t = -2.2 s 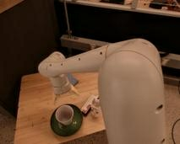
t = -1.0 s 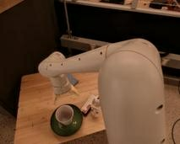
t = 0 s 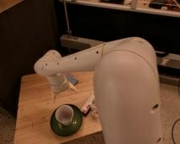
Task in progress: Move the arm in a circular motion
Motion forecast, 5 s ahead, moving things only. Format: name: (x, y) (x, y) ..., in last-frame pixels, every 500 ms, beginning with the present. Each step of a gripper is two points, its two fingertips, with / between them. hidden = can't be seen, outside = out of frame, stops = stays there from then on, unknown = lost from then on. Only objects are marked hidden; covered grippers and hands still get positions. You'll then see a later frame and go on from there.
robot's right gripper: (55, 101)/(75, 92) (54, 80)/(73, 70) (68, 64)/(86, 56) (89, 67)/(108, 63) (104, 78)/(125, 77) (100, 96)/(124, 95) (85, 109)/(111, 106) (64, 102)/(88, 95) (48, 93)/(71, 84) (56, 78)/(77, 71) (77, 75)/(97, 71)

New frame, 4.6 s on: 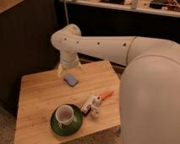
robot's right gripper: (60, 76)/(80, 70) (82, 75)/(102, 72) (103, 79)/(125, 79) (121, 93)/(145, 98) (124, 107)/(149, 111) (104, 110)/(128, 108) (76, 111)/(99, 104) (49, 107)/(72, 96) (43, 92)/(66, 82) (61, 76)/(82, 71) (85, 71)/(105, 69)

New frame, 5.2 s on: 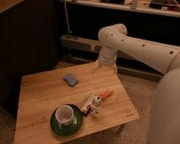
robot's right gripper: (93, 72)/(113, 71) (111, 83)/(133, 86) (114, 99)/(138, 101) (94, 107)/(118, 104) (61, 113)/(87, 103) (42, 109)/(68, 96) (53, 93)/(77, 83) (68, 79)/(89, 72) (88, 71)/(107, 69) (106, 77)/(126, 79) (108, 95)/(130, 98)

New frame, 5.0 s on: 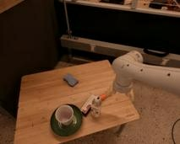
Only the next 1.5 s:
robot's right gripper: (108, 95)/(130, 98) (90, 110)/(114, 110) (67, 121)/(92, 116) (62, 119)/(88, 114)

